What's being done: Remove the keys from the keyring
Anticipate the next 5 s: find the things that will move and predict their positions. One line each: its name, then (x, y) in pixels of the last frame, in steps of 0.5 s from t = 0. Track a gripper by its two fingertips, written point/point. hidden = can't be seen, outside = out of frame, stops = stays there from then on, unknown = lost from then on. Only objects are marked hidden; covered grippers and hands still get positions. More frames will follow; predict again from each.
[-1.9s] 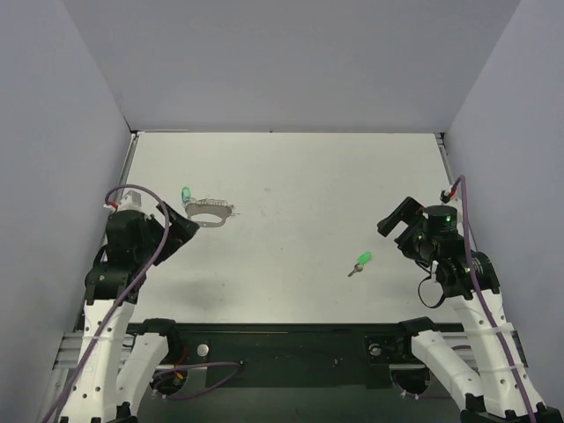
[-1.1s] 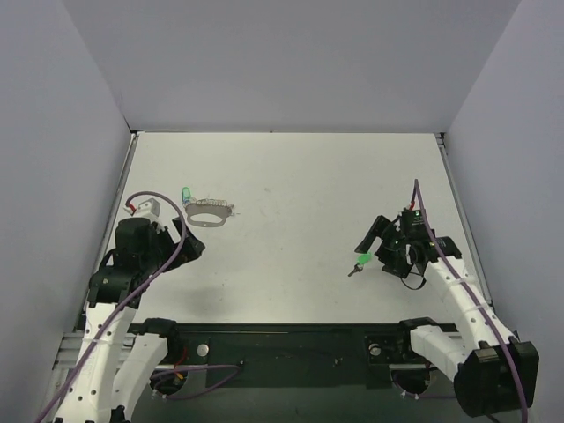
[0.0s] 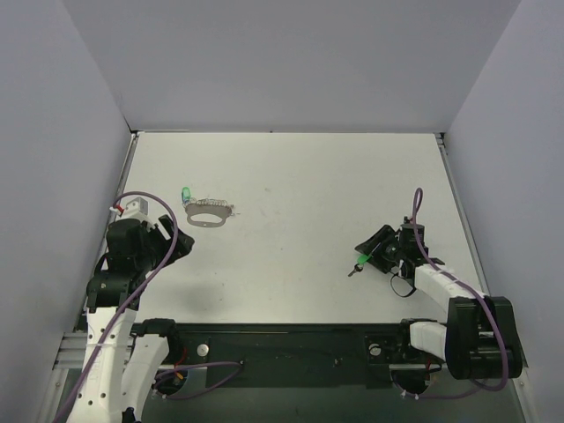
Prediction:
key on a ring with green tag: (360, 263) (358, 263) (356, 263) (356, 263) (353, 264) (348, 256) (335, 254) (311, 264) (301, 260) (315, 252) (331, 251)
robot's left gripper: (170, 250)/(191, 240) (171, 250)/(192, 240) (172, 250)/(192, 240) (172, 250)/(192, 240) (172, 250)/(192, 240) (173, 250)/(192, 240) (180, 252)/(198, 240) (203, 242)/(218, 238) (211, 202)/(227, 203) (289, 233)/(307, 246) (291, 248)/(304, 267)
robot's right gripper: (358, 248)/(367, 258) (363, 256)/(365, 258) (361, 252)/(369, 260) (359, 247)/(365, 253) (355, 251)/(358, 253) (352, 254)/(353, 256) (339, 240)/(341, 241) (307, 259)/(308, 258) (294, 253)/(296, 253) (312, 241)/(315, 241) (330, 241)/(332, 241)

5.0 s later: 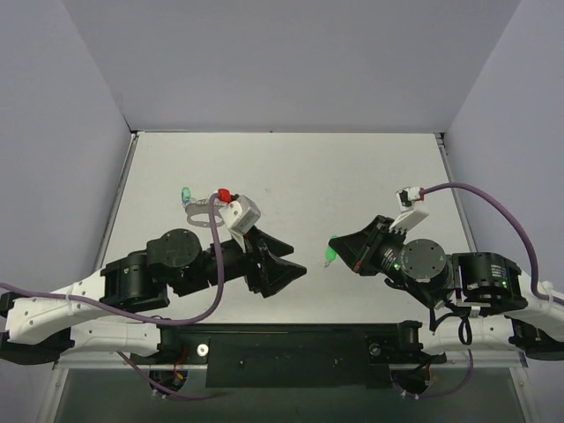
key on a ring with green tag: (331, 251) (318, 264) (316, 274) (313, 277) (310, 280) (308, 281) (306, 282) stops
robot's left gripper: (292, 249)/(305, 268) (311, 274)/(322, 296) (307, 265)/(320, 283) (304, 264)/(316, 283) (298, 270)/(307, 288) (302, 275)/(310, 292) (297, 272)/(311, 299) (299, 279)/(305, 291) (303, 281)/(308, 292) (301, 278)/(309, 294) (301, 277)/(310, 294)
robot's right gripper: (329, 241)/(332, 242) (317, 252)/(319, 252) (313, 260)/(315, 260) (309, 264)/(311, 263) (303, 269)/(305, 268) (303, 273)/(305, 271) (301, 272)/(303, 270) stops

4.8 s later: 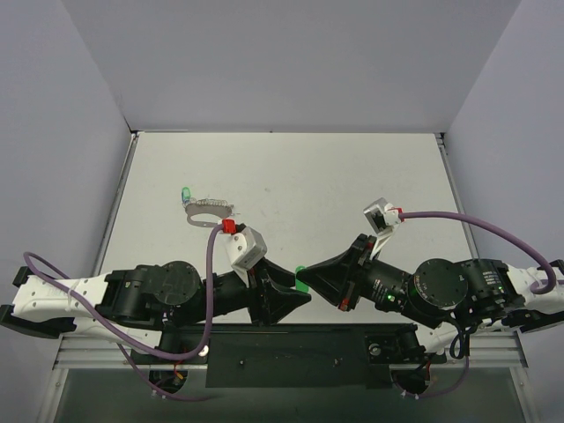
key on a ring with green tag: (302, 282) (303, 281) (306, 279) (283, 273) (256, 266) (250, 259) (244, 253) (238, 247) (241, 246) (251, 248) (260, 249)
robot's left gripper: (301, 278)/(309, 293) (299, 274)/(310, 293) (304, 283)/(304, 283) (302, 282)/(302, 282) (257, 277)/(257, 277) (265, 267)/(265, 267) (256, 256)/(256, 256) (249, 253)/(249, 253) (257, 261)/(257, 261) (260, 258)/(260, 258) (261, 249)/(261, 249)
robot's right gripper: (297, 273)/(299, 271) (299, 272)/(300, 271) (300, 271)/(302, 270) (294, 279)/(311, 262) (330, 274)/(338, 248) (295, 285)/(299, 248) (278, 291)/(271, 255) (261, 280)/(257, 248) (272, 274)/(265, 239) (270, 276)/(262, 248) (270, 270)/(264, 253)

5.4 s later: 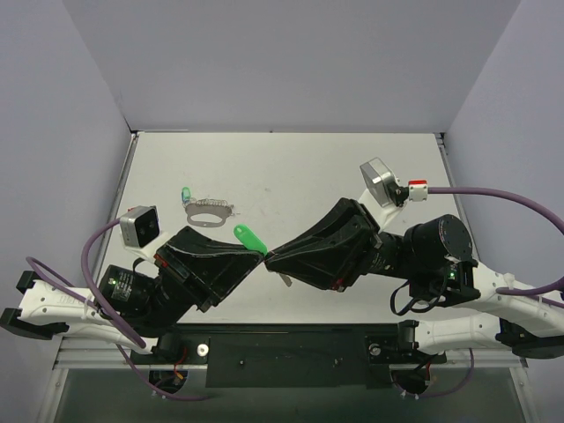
key on a ring with green tag: (262, 253) (259, 262) (297, 277) (297, 287) (294, 292) (288, 293) (289, 292) (288, 294) (286, 296) (289, 291) (289, 286)
robot's left gripper: (261, 249)/(261, 249) (264, 239)/(255, 255) (247, 232)/(246, 250) (287, 272)/(294, 297) (283, 274)/(287, 292) (281, 277)/(283, 289) (283, 279)/(285, 289) (282, 279)/(284, 288) (286, 284)/(286, 284) (284, 276)/(284, 276) (283, 270)/(283, 270)
robot's right gripper: (267, 261)/(265, 255) (264, 259)/(263, 255) (294, 274)/(294, 270) (307, 287)/(307, 283) (288, 288)/(288, 284) (286, 290)/(285, 286) (286, 290)/(285, 286) (286, 290)/(285, 287) (286, 290)/(285, 287) (284, 286)/(283, 279) (287, 286)/(286, 271)

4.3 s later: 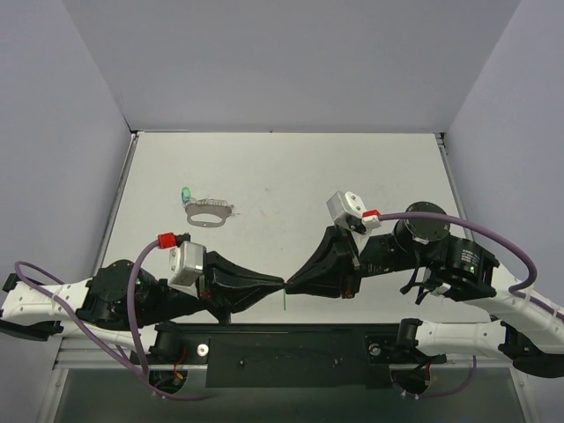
key on a ring with green tag: (289, 293) (289, 288) (289, 283) (287, 280) (286, 278) (292, 283) (297, 283) (298, 260) (286, 240) (293, 241) (293, 242)
robot's left gripper: (285, 282)/(285, 282) (283, 271)/(283, 271) (284, 272)/(284, 272) (284, 271)/(284, 271) (280, 256)/(290, 284) (266, 255)/(270, 281) (297, 257)/(300, 281) (286, 218)/(286, 237) (274, 211)/(274, 223) (276, 213)/(276, 223) (283, 220)/(282, 229)
robot's right gripper: (285, 289)/(284, 285) (285, 287)/(283, 273) (290, 283)/(289, 267) (289, 275)/(289, 272) (286, 275)/(285, 272) (294, 279)/(294, 276) (294, 280)/(293, 277) (295, 255)/(295, 252) (289, 233)/(288, 232) stops

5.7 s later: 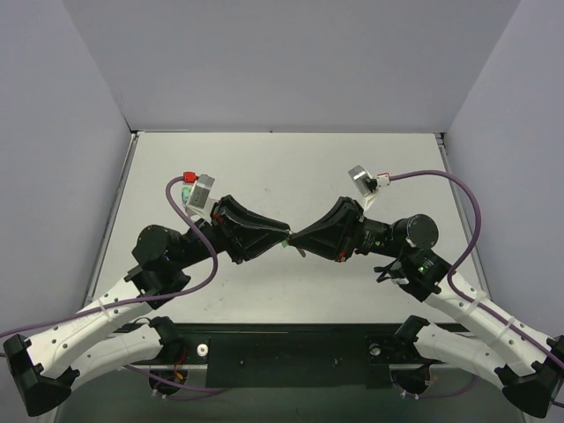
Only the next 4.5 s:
key on a ring with green tag: (293, 243) (290, 245) (289, 246) (287, 247) (287, 248) (287, 247) (285, 245) (287, 234) (288, 230) (297, 246)
robot's left gripper: (289, 226)/(289, 231) (289, 227)/(289, 227) (290, 228)/(290, 228) (289, 230)/(289, 230) (285, 235)/(285, 235) (282, 238)/(282, 238) (282, 239)/(282, 239) (287, 261)/(287, 261) (269, 245)/(275, 264) (265, 237)/(273, 258)
robot's right gripper: (290, 239)/(290, 237) (289, 241)/(288, 239) (289, 241)/(288, 240) (287, 241)/(286, 239) (284, 244)/(284, 243) (282, 239)/(282, 239) (282, 239)/(282, 239) (284, 221)/(284, 221) (284, 223)/(284, 223) (293, 240)/(293, 239)

